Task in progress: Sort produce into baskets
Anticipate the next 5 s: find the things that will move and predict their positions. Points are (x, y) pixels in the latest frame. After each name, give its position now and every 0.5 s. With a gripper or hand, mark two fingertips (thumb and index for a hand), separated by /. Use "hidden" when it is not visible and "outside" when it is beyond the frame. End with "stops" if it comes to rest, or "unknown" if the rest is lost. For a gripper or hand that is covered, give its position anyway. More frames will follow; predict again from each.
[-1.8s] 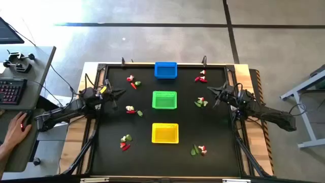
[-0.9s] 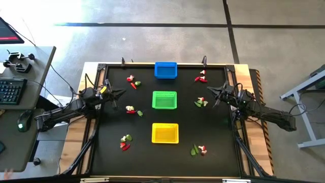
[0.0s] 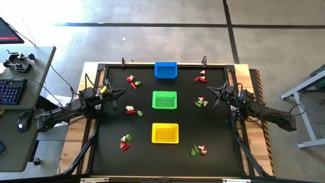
right gripper: (207, 86)/(207, 88) (214, 79)/(214, 80) (215, 78)/(214, 79) (216, 77)/(215, 78) (211, 82)/(210, 84) (204, 89)/(203, 93) (200, 96)/(200, 103) (197, 100)/(198, 108) stops

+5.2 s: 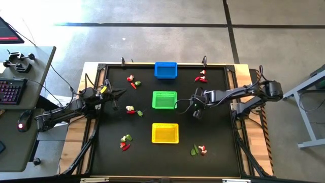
right gripper: (199, 102)/(197, 106) (197, 102)/(194, 105) (188, 103)/(187, 106) (181, 113)/(180, 116) (174, 124)/(173, 127) (169, 132)/(167, 135) (167, 131)/(165, 137) (161, 109)/(160, 117) (154, 102)/(154, 105) (175, 81)/(175, 84) (188, 74)/(187, 78)

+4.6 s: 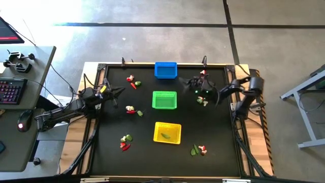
red-capped mushroom: (203, 72) (203, 72) (203, 72) hidden hidden hidden hidden hidden (178, 66) (169, 68) (167, 71)
right gripper: (179, 77)/(179, 80) (190, 73)/(189, 77) (200, 69)/(199, 74) (203, 69)/(201, 75) (204, 70)/(201, 76) (204, 71)/(201, 76) (197, 70)/(195, 74) (189, 67)/(187, 71) (180, 65)/(179, 69) (170, 66)/(169, 70) (168, 69)/(165, 73)
hand on the right: outside outside outside outside outside outside outside outside (197, 180)/(200, 176) (184, 178)/(188, 174) (178, 174)/(183, 169)

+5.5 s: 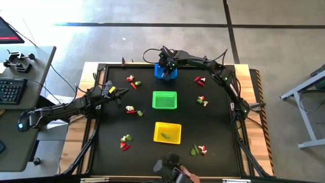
left gripper: (129, 88)/(129, 90) (129, 89)/(129, 91) (130, 90)/(130, 91) (130, 91)/(130, 92) (131, 92)/(131, 93) (131, 93)/(131, 95) (131, 95)/(131, 97) (133, 94)/(132, 96) (136, 88)/(135, 92) (138, 83)/(137, 88) (140, 81)/(138, 86)
right gripper: (169, 69)/(165, 75) (157, 73)/(155, 78) (148, 79)/(148, 85) (152, 98)/(151, 103) (163, 117)/(162, 121) (163, 115)/(162, 118) (162, 113)/(162, 116) (164, 109)/(164, 111) (169, 101)/(169, 103) (175, 93)/(175, 94) (176, 87)/(176, 89)

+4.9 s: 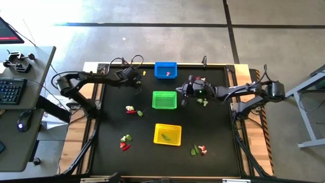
red chili pepper: (197, 79) hidden hidden hidden hidden hidden hidden hidden hidden hidden (188, 69)
small green cabbage: (138, 83) (139, 84) (146, 87) (152, 92) (157, 97) (162, 102) stops
left gripper: (140, 80)/(138, 86) (141, 82)/(139, 86) (147, 85)/(146, 89) (153, 90)/(151, 95) (159, 95)/(157, 100) (165, 100)/(162, 105) (157, 96)/(156, 99) (150, 91)/(149, 93) (148, 88)/(148, 90) stops
right gripper: (176, 88)/(176, 89) (176, 84)/(176, 85) (175, 85)/(175, 87) (175, 86)/(175, 87) (176, 86)/(176, 87) (176, 86)/(176, 87) (183, 84)/(183, 86) (190, 81)/(190, 85) (197, 77)/(197, 83) (197, 75)/(196, 79) (190, 67)/(189, 70)

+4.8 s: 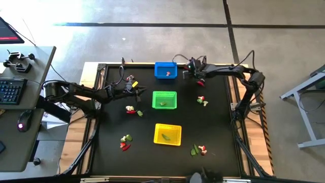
red chili pepper: (188, 69) hidden (186, 70) (186, 69) (185, 70) (180, 86) (173, 122) (172, 125) (171, 128) (170, 131) (170, 131)
left gripper: (147, 88)/(147, 89) (147, 88)/(147, 90) (147, 88)/(147, 90) (147, 88)/(147, 90) (147, 88)/(147, 90) (147, 89)/(147, 90) (147, 90)/(147, 91) (147, 91)/(147, 93) (147, 92)/(147, 94) (146, 95)/(145, 97) (139, 101)/(137, 105)
right gripper: (190, 68)/(189, 71) (191, 65)/(190, 68) (189, 68)/(188, 71) (189, 68)/(188, 71) (188, 69)/(186, 72) (184, 85)/(183, 88) (178, 119)/(177, 122) (179, 116)/(178, 120) (179, 112)/(179, 118) (180, 109)/(180, 115) (181, 104)/(181, 107)

